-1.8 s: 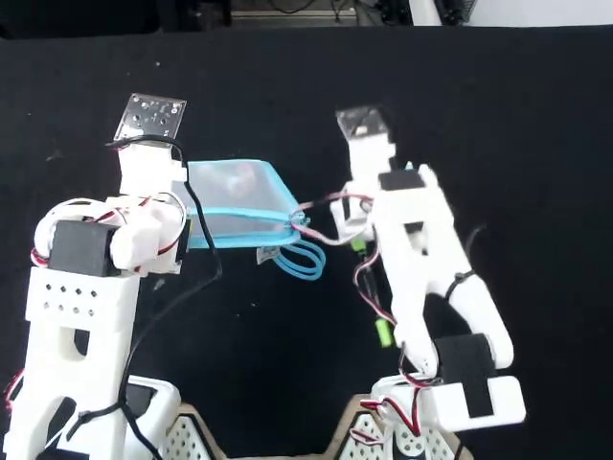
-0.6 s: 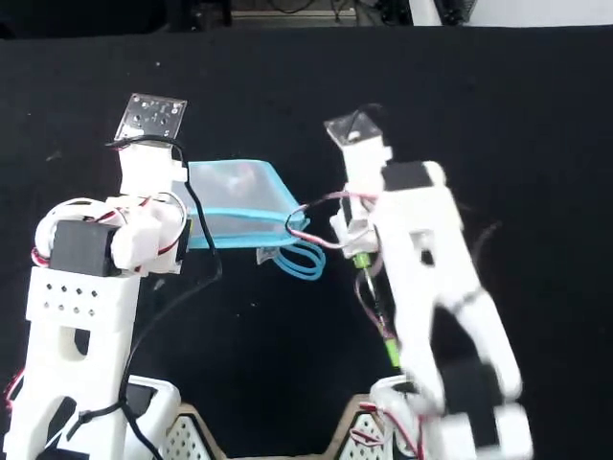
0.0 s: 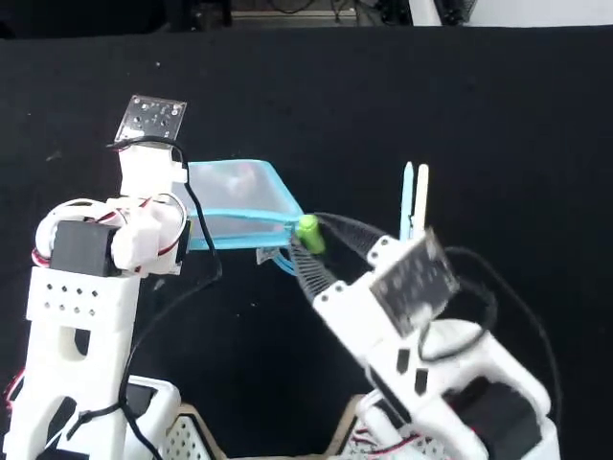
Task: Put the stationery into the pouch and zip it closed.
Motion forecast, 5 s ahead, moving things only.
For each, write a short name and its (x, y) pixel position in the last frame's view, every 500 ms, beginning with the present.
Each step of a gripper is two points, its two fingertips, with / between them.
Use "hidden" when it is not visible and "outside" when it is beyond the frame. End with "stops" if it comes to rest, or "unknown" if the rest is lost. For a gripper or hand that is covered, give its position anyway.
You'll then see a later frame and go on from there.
green and black pen: (312, 240) (267, 220) (243, 219) hidden hidden hidden hidden hidden hidden hidden hidden
white pen: (419, 219) (419, 219) (419, 219) (419, 219) (419, 219) (419, 219) (419, 219) (419, 219) (420, 219) (422, 219) (403, 260)
right gripper: (290, 233)/(311, 214) (248, 219)/(268, 200) (227, 221)/(245, 204) (235, 224)/(249, 208) (312, 205)/(334, 196) (401, 190)/(434, 189) (418, 186)/(451, 189) (419, 179)/(447, 183) (419, 179)/(440, 182) (419, 180)/(433, 182) (390, 215)/(403, 214)

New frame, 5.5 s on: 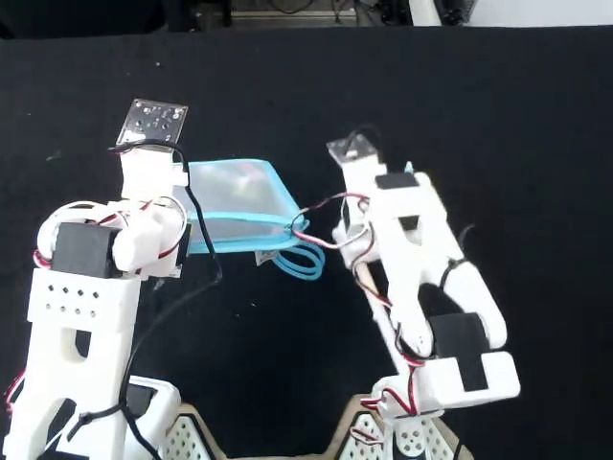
white pen: (379, 310) (377, 301) (375, 291) (374, 281) (302, 243) (252, 215) (232, 202) stops
right gripper: (352, 259)/(366, 254) (353, 250)/(367, 245) (354, 242)/(368, 236) (355, 234)/(370, 227) (295, 222)/(310, 209) (255, 219)/(276, 198) (246, 230)/(279, 197) (313, 217)/(347, 197) (398, 198)/(431, 198) (398, 188)/(427, 190) (397, 182)/(424, 183)

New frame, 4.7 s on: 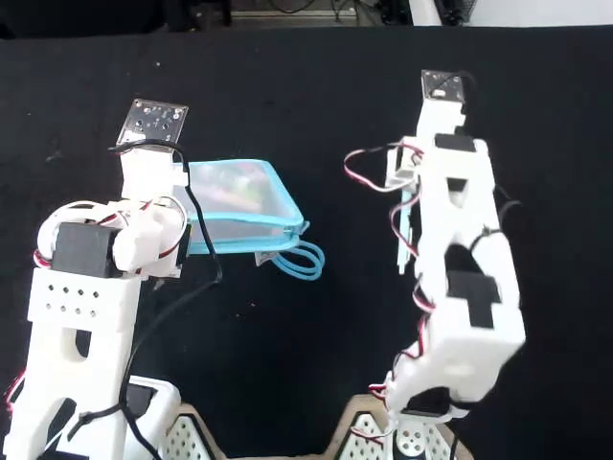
light blue pen: (405, 218) (405, 218) (403, 219) (390, 227) (374, 266) (380, 302) (380, 310) (334, 276) (282, 242) (249, 245) (235, 245)
right gripper: (397, 185)/(426, 187) (397, 179)/(423, 181) (397, 180)/(410, 181) (380, 184)/(393, 184) (353, 219)/(367, 215) (353, 253)/(367, 248) (352, 259)/(365, 253) (310, 246)/(325, 236) (262, 236)/(278, 220) (233, 244)/(247, 228) (221, 247)/(234, 231)

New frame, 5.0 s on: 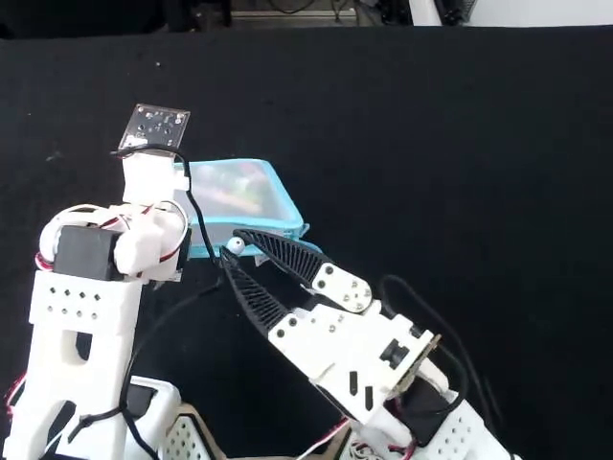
translucent pouch with blue trim: (235, 209) (235, 209) (235, 213) (235, 211) (235, 211) (235, 211) (235, 211) (219, 211) stops
white pen: (228, 199) (228, 199) (228, 203) (228, 201) (228, 201) (228, 201) (228, 201) (215, 198) stops
light blue pen: (235, 245) (247, 238) (240, 237) (239, 248) (246, 253) (250, 244) (253, 237) (230, 234) (219, 222) hidden hidden
left gripper: (172, 230)/(180, 231) (172, 230)/(180, 231) (174, 231)/(182, 232) (174, 231)/(182, 232) (175, 231)/(182, 232) (175, 232)/(183, 233) (175, 233)/(183, 234) (153, 228)/(161, 229) stops
right gripper: (221, 247)/(234, 231) (240, 236)/(255, 220) (230, 238)/(243, 222) (239, 260)/(254, 239) (251, 276)/(268, 250) (256, 280)/(270, 256) (261, 283)/(271, 262) (263, 266)/(275, 248) (229, 284)/(238, 264) (237, 278)/(248, 263) (264, 276)/(279, 257)

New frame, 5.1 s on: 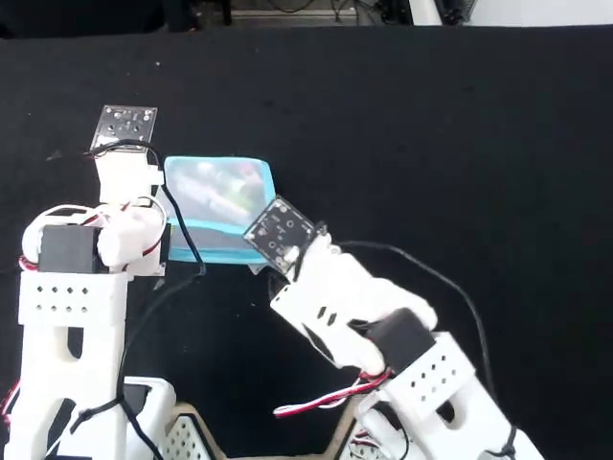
right gripper: (269, 275)/(285, 256) (280, 256)/(305, 234) (278, 255)/(305, 229) (275, 267)/(293, 245) (286, 259)/(300, 245) (275, 266)/(298, 239) (264, 274)/(297, 233) (284, 262)/(314, 237) (253, 272)/(305, 252) (258, 261)/(293, 243) (264, 249)/(282, 234)

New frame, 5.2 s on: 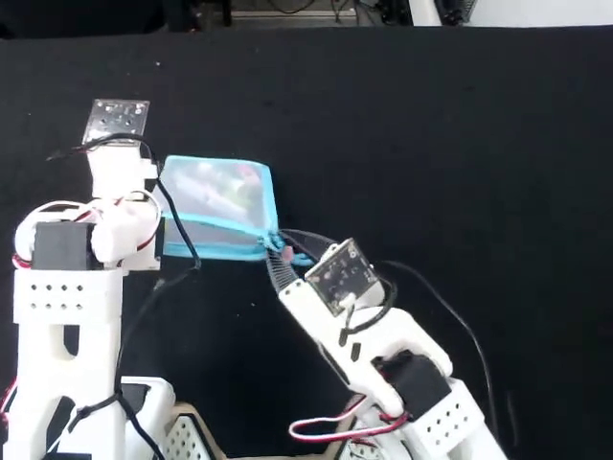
translucent pouch with blue trim: (215, 208) (205, 214) (203, 217) (199, 214) (193, 210) (187, 207) (179, 199) (174, 195) (187, 196) (197, 191) (207, 185)
white pen: (212, 198) (204, 205) (202, 207) (199, 207) (196, 207) (191, 208) (186, 197) (184, 194) hidden hidden hidden
left gripper: (147, 221)/(155, 222) (141, 220)/(148, 221) (141, 221)/(149, 222) (137, 208)/(148, 208) (132, 192)/(147, 189) (101, 184)/(134, 177) (89, 212)/(145, 205) (152, 230)/(201, 234) (130, 181)/(169, 191) (143, 202)/(191, 212) (156, 223)/(213, 233)
right gripper: (266, 244)/(278, 231) (229, 260)/(239, 246) (228, 271)/(239, 257) (230, 256)/(240, 243) (231, 234)/(240, 224) (235, 209)/(243, 201) (235, 180)/(244, 173) (237, 178)/(245, 172) (228, 255)/(237, 246) (226, 240)/(235, 232) (224, 225)/(233, 217)

